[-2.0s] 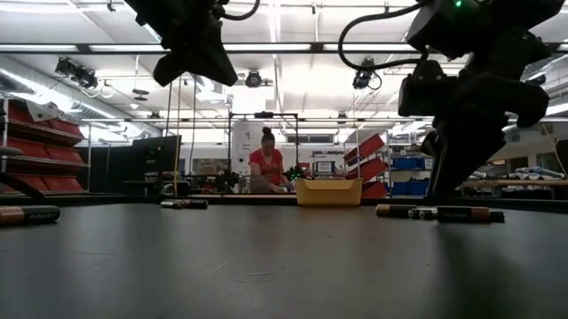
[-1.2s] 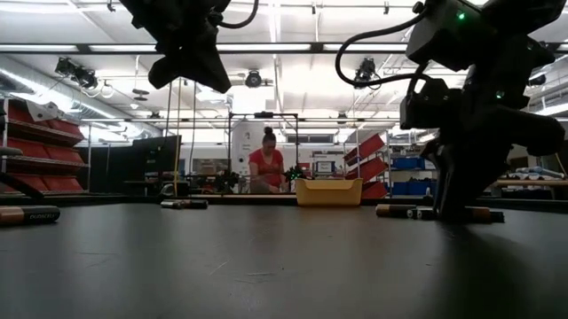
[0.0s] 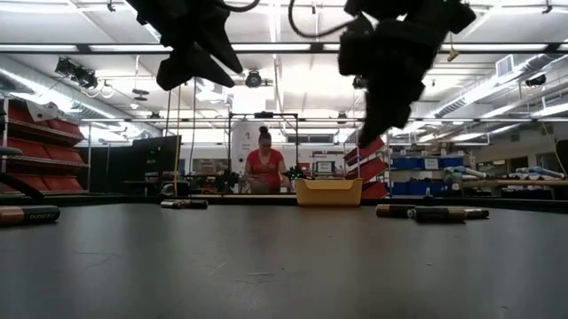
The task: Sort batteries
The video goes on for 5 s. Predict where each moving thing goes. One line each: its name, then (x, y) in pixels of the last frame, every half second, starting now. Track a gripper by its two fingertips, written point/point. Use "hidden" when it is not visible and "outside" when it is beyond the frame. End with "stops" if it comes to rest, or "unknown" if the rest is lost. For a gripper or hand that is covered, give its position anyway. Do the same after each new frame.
black and copper AA battery: (440, 214) (439, 214) (436, 215) (433, 215) (427, 215) (416, 214) stops
right gripper: (363, 149)/(359, 145) (461, 194)/(441, 194) (452, 206)/(436, 204) (436, 217)/(425, 212) (421, 220)/(414, 214) (402, 183)/(397, 178) (385, 178)/(379, 175) (396, 197)/(388, 193) (400, 215)/(391, 210) (409, 221)/(397, 215) (414, 221)/(403, 215)

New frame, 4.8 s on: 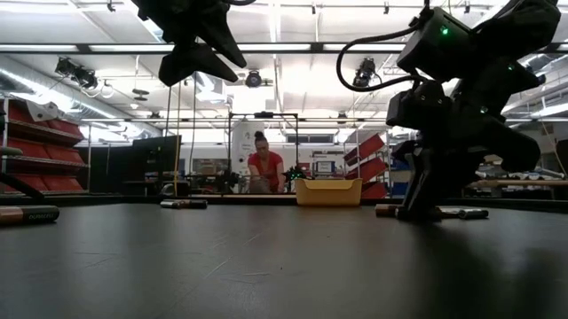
black and copper AA battery: (419, 214) (421, 214) (404, 213) (404, 213) (404, 213) (404, 213) (382, 213) (376, 214) (376, 214) (376, 214) (370, 214)
right gripper: (414, 222)/(402, 215) (414, 221)/(404, 215) (390, 203)/(384, 198) (390, 202)/(382, 197) (391, 215)/(382, 209) (389, 222)/(381, 215) (342, 183)/(337, 178) (361, 180)/(352, 181) (387, 194)/(374, 196) (394, 216)/(380, 210) (388, 219)/(377, 212)

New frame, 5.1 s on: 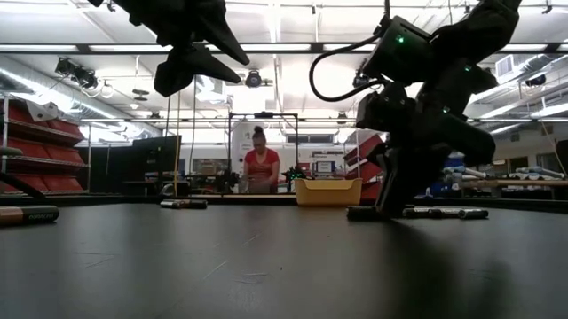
black and copper AA battery: (368, 214) (333, 213) (318, 212) (304, 210) (297, 209) (289, 208) (277, 201) (260, 189) (246, 100) hidden hidden
left gripper: (240, 82)/(248, 64) (241, 79)/(249, 61) (243, 84)/(253, 67) (228, 97)/(254, 86) (251, 145)/(269, 137) (275, 193)/(283, 187) (274, 205)/(281, 201) (257, 193)/(266, 190) (247, 105)/(252, 100) outside outside
right gripper: (386, 219)/(376, 212) (357, 200)/(351, 195) (319, 167)/(314, 163) (324, 159)/(319, 154) (341, 124)/(337, 119) (358, 89)/(354, 84) (365, 75)/(360, 70) (365, 75)/(360, 70) (368, 79)/(364, 71) (361, 83)/(358, 75) (358, 84)/(354, 76)

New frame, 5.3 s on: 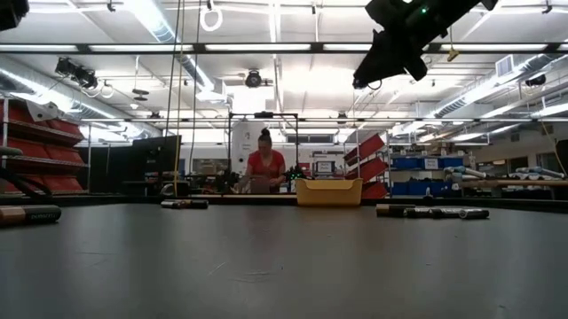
black and copper AA battery: (32, 213) (32, 213) (32, 213) (32, 213) (32, 213) (32, 213) (32, 213) (32, 213) (32, 213) (46, 206) (64, 148)
left gripper: outside outside outside (28, 173)/(41, 169) (65, 186)/(76, 183) (70, 187)/(84, 184) (47, 191)/(65, 191) (19, 202)/(39, 204) (16, 218)/(37, 214) (38, 212)/(52, 208) (59, 156)/(72, 150)
right gripper: (358, 84)/(353, 76) (356, 81)/(350, 73) (349, 78)/(344, 68) (339, 79)/(335, 68) (332, 72)/(328, 60) (333, 75)/(329, 62) (334, 78)/(331, 66) stops

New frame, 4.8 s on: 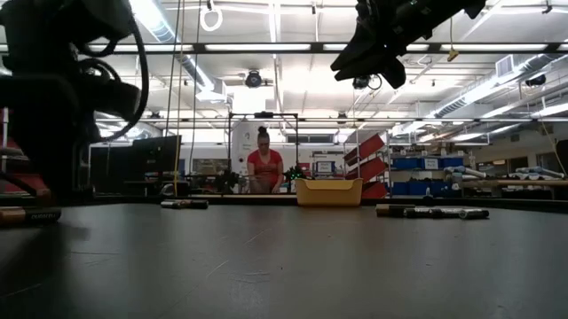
black and copper AA battery: (67, 195) (59, 78) hidden hidden hidden hidden hidden hidden hidden hidden hidden
left gripper: (64, 204)/(76, 198) (51, 84)/(66, 78) outside outside outside (75, 177)/(86, 186) (117, 180)/(147, 175) (166, 172)/(193, 183) (196, 177)/(206, 183) (198, 202)/(203, 200) (197, 209)/(202, 205)
right gripper: (335, 79)/(331, 67) (336, 80)/(332, 69) (335, 79)/(331, 69) (334, 79)/(330, 68) (331, 81)/(327, 70) (326, 86)/(320, 75) (324, 88)/(319, 76) (332, 71)/(327, 61) (340, 68)/(335, 59) stops

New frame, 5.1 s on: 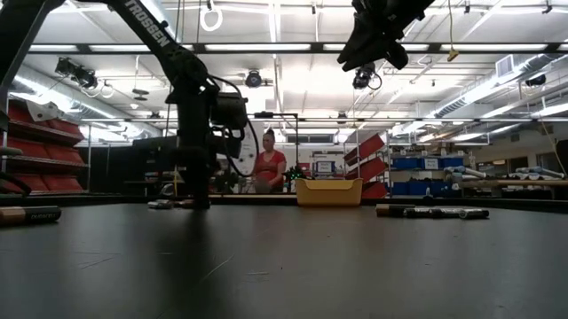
black and copper AA battery: (196, 205) (223, 136) (137, 74) hidden hidden hidden hidden hidden hidden hidden hidden
small silver and black battery: (158, 206) (136, 206) (120, 206) (111, 206) stops
small red battery: (166, 203) (155, 204) (152, 204) (157, 204) stops
left gripper: (197, 209)/(202, 206) (224, 139)/(230, 135) (134, 78)/(146, 75) outside outside outside outside (64, 72)/(82, 65) (194, 104)/(207, 96) (323, 137)/(332, 127) (311, 144)/(319, 134)
right gripper: (343, 70)/(338, 61) (352, 76)/(345, 67) (354, 77)/(347, 70) (353, 77)/(346, 69) (351, 75)/(344, 67) (348, 72)/(342, 63) (343, 67)/(338, 58) (351, 78)/(346, 69) (378, 113)/(372, 105) (404, 149)/(398, 140) (390, 179)/(384, 174)

